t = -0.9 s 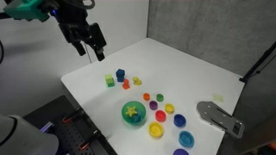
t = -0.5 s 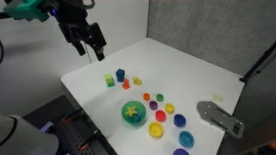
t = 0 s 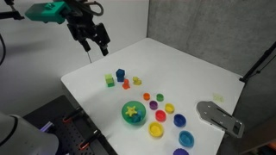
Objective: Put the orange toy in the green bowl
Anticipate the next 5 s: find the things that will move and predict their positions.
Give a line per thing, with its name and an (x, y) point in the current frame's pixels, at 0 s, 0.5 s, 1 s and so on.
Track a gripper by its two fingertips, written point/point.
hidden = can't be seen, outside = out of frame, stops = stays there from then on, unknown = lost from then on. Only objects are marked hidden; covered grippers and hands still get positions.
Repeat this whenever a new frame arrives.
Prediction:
orange toy: (126, 84) (126, 84) (126, 84) (126, 84) (126, 84) (126, 84) (126, 84) (126, 84) (126, 85) (127, 85) (133, 84)
black robot gripper: (88, 50)/(106, 55) (97, 50)/(113, 55) (105, 55)/(118, 59) (108, 61)/(121, 65) (112, 67)/(123, 71) (116, 72)/(126, 77) (119, 76)/(128, 81) (121, 79)/(129, 83) (123, 79)/(129, 82) (126, 80)/(129, 82) (131, 80)/(134, 81)

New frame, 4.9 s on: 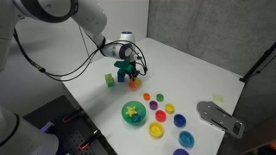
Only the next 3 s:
orange toy: (132, 84) (137, 88) (140, 94) (138, 106) (141, 110) stops
black robot gripper: (130, 79)/(134, 81) (136, 82)/(139, 84) (138, 88)/(142, 89) (136, 99)/(140, 101) (133, 102)/(142, 105) (131, 95)/(142, 98) (129, 89)/(142, 93)

